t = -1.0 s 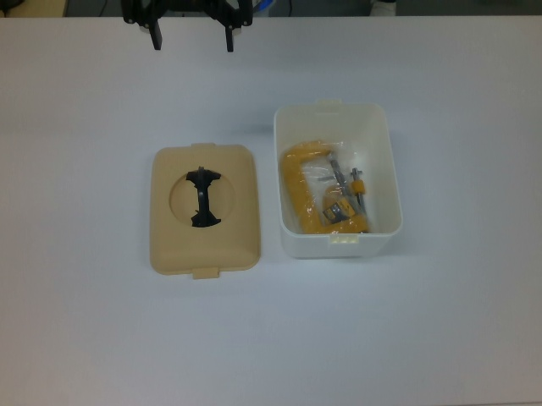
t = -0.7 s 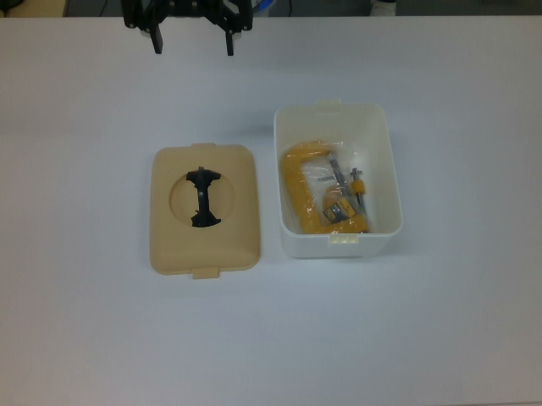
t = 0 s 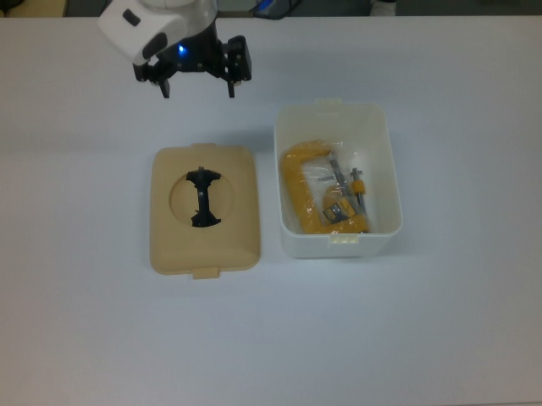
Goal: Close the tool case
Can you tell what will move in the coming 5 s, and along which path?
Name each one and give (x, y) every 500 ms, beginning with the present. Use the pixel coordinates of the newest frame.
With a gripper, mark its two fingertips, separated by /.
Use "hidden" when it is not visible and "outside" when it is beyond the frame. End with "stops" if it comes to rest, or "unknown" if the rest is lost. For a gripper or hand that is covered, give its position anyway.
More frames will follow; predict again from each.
tan lid with black handle: (205, 210) (205, 210) (205, 210) (205, 210) (205, 213) (152, 175) (180, 152) (271, 151) (321, 146) (331, 158) (339, 161)
gripper: (171, 95)/(230, 95) (172, 151)/(227, 149) (181, 180)/(224, 179) (198, 190)/(212, 190) (201, 193)/(207, 193) (147, 145)/(154, 145) (176, 116)/(183, 116) (262, 114)/(270, 115) (320, 113)/(327, 113) (331, 128)/(338, 128) (342, 135)/(349, 135)

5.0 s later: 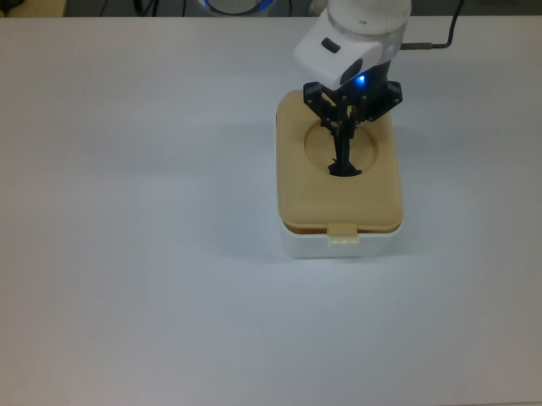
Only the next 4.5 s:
gripper: (342, 135)/(349, 135) (341, 139)/(353, 139) (325, 138)/(361, 139) (296, 126)/(360, 129) (209, 40)/(276, 42) (132, 23)/(199, 29) (111, 10)/(178, 18) (105, 9)/(171, 18) (104, 12)/(170, 21) (96, 16)/(160, 25)

